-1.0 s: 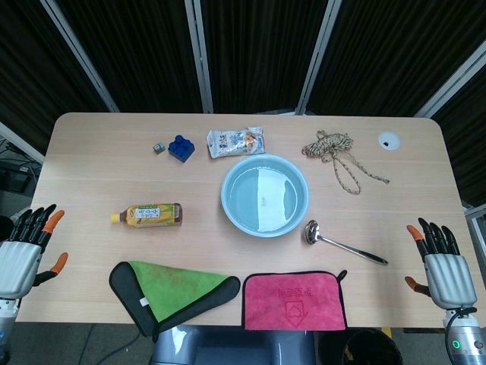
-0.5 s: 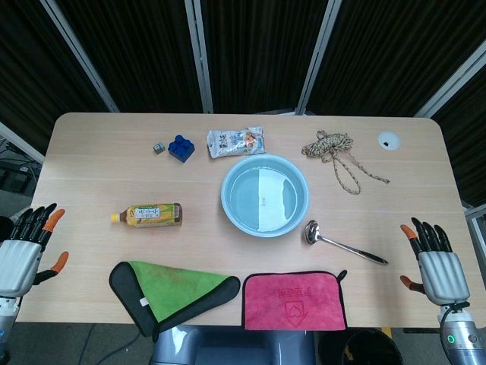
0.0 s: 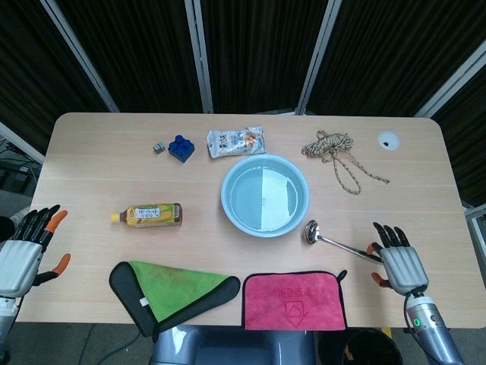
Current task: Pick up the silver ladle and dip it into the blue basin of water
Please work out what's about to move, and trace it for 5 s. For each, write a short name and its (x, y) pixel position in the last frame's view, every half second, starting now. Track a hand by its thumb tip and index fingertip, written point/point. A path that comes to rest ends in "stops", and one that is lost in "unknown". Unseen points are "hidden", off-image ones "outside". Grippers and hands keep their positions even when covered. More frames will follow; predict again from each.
silver ladle: (344, 245) (344, 245) (344, 245) (344, 245) (344, 245) (344, 244) (345, 248) (350, 251) (359, 250) (372, 251) (385, 244)
right robot hand: (373, 275)/(368, 252) (355, 262)/(350, 246) (351, 261)/(346, 243) (348, 258)/(343, 241) (347, 255)/(344, 242) (344, 251)/(343, 243) (343, 250)/(342, 244) (347, 251)/(347, 246) (359, 251)/(357, 246) (373, 253)/(372, 248) (388, 247)/(388, 242)

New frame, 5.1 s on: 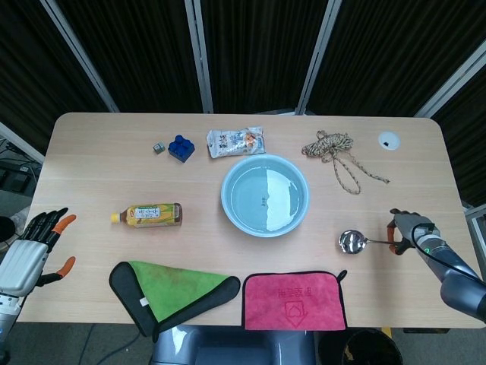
silver ladle: (387, 243) (399, 234) (389, 224) (361, 219) (335, 210) (316, 205) (299, 211) (283, 218) (276, 220) (279, 216) (284, 208)
blue basin of water: (265, 195) (265, 195) (265, 195) (265, 195) (265, 195) (265, 195) (263, 196) (254, 198) (247, 201) stops
left robot hand: (74, 258)/(74, 217) (74, 259)/(75, 217) (73, 256)/(73, 215) (68, 252)/(67, 210) (64, 248)/(62, 206) (63, 246)/(60, 204) (63, 246)/(60, 204) (61, 246)/(58, 204) (57, 246)/(54, 204) (58, 246)/(56, 203) (62, 246)/(60, 203)
right robot hand: (391, 246)/(391, 240) (403, 237)/(404, 233) (395, 228)/(396, 223) (367, 221)/(367, 216) (340, 212)/(340, 207) (321, 207)/(321, 202) (305, 213)/(304, 207) (296, 219)/(295, 213) (290, 220)/(290, 214) (293, 216)/(292, 210) (297, 208)/(296, 202)

